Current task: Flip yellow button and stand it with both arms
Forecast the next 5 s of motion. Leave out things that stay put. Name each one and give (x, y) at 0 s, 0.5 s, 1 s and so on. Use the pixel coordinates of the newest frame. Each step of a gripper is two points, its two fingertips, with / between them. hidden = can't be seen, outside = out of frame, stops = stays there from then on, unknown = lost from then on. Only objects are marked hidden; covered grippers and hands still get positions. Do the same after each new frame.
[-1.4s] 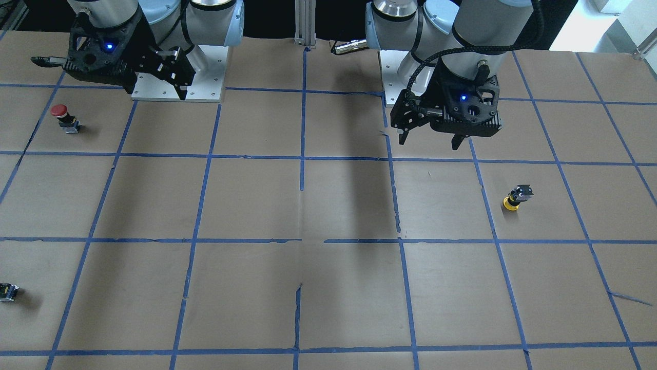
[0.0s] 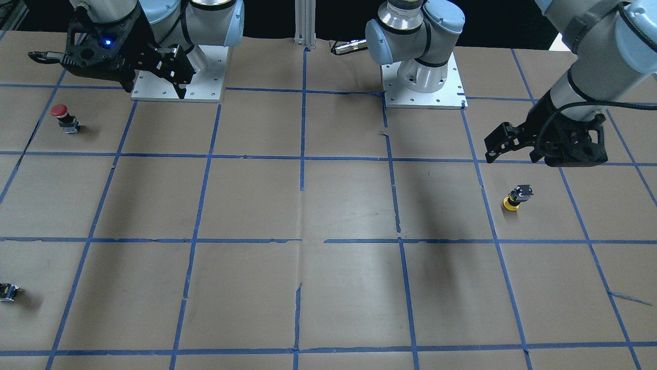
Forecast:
yellow push button: (517, 197) (517, 197) (517, 197) (517, 197) (517, 197) (501, 195) (471, 192) (393, 183) (316, 154) (281, 133) (265, 119)
robot's left gripper: (528, 159)/(488, 159) (546, 177)/(509, 177) (553, 191)/(517, 190) (543, 194)/(509, 192) (532, 194)/(513, 193) (530, 194)/(516, 193) (494, 188)/(482, 184) (415, 182)/(407, 174) (333, 157)/(328, 144) (284, 121)/(281, 103) (270, 113)/(268, 94)
robot's right gripper: (181, 95)/(133, 90) (181, 95)/(133, 89) (181, 95)/(133, 89) (182, 90)/(135, 85) (184, 83)/(138, 75) (190, 80)/(154, 61) (204, 82)/(173, 62) (205, 110)/(185, 88) (220, 119)/(210, 95) (224, 138)/(217, 113) (224, 138)/(219, 114)

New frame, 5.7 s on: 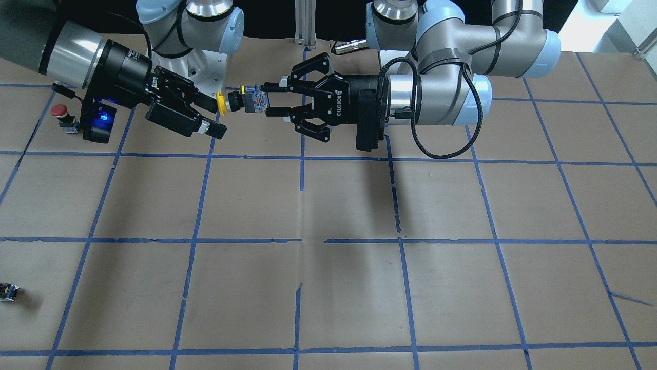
yellow push button: (242, 100) (241, 99) (240, 98) (239, 97) (239, 96) (239, 96) (239, 96) (232, 100) (209, 112) (163, 137) (117, 163)
robot's left gripper: (266, 109)/(263, 88) (263, 107)/(260, 87) (263, 108)/(261, 87) (263, 107)/(261, 87) (263, 105)/(261, 85) (263, 105)/(261, 84) (263, 104)/(260, 83) (273, 118)/(265, 69) (297, 152)/(271, 105) (336, 169)/(296, 137) (399, 172)/(349, 155)
robot's right gripper: (224, 131)/(219, 108) (227, 126)/(224, 105) (228, 120)/(225, 100) (225, 116)/(219, 93) (227, 114)/(221, 92) (231, 111)/(227, 98) (231, 110)/(228, 100) (230, 110)/(228, 99) (199, 127)/(197, 117) (149, 156)/(140, 148) (95, 179)/(85, 169)

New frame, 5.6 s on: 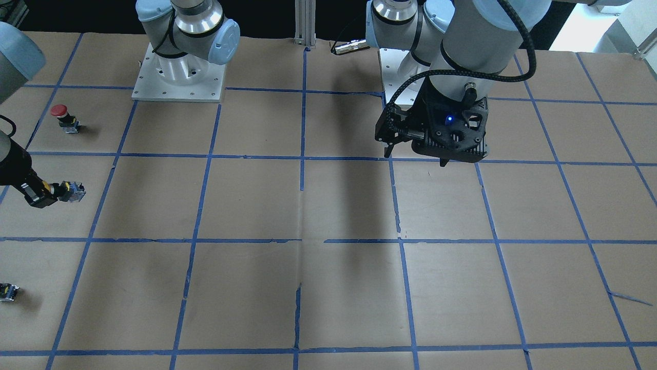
yellow push button: (65, 191) (54, 191) (44, 190) (33, 189) (32, 189) (31, 190) (32, 192) (33, 193) stops
robot's left gripper: (439, 162)/(389, 154) (448, 145)/(399, 140) (457, 135)/(409, 131) (465, 135)/(418, 132) (467, 136)/(420, 134) stops
robot's right gripper: (53, 201)/(44, 188) (33, 205)/(24, 191) (25, 201)/(19, 186) (18, 195)/(15, 179) (18, 193)/(17, 177) (16, 193)/(15, 177) (17, 197)/(16, 181) (20, 199)/(19, 183) (21, 199)/(20, 182) (21, 199)/(20, 177) (10, 200)/(3, 163)

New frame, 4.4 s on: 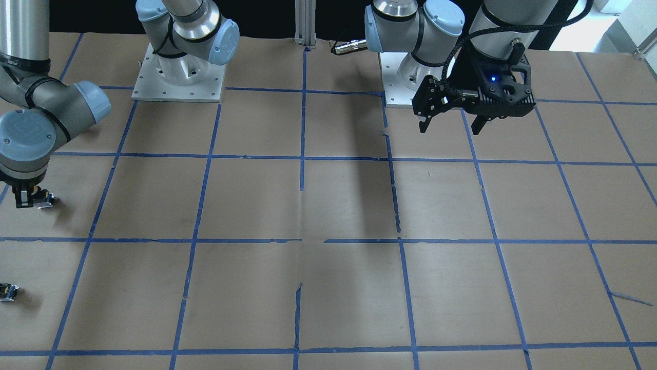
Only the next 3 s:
robot's right gripper: (22, 199)/(21, 178) (10, 200)/(3, 163) (21, 196)/(8, 160) (63, 176)/(38, 143) (138, 144)/(101, 121) (179, 110)/(134, 97) (182, 101)/(136, 90)

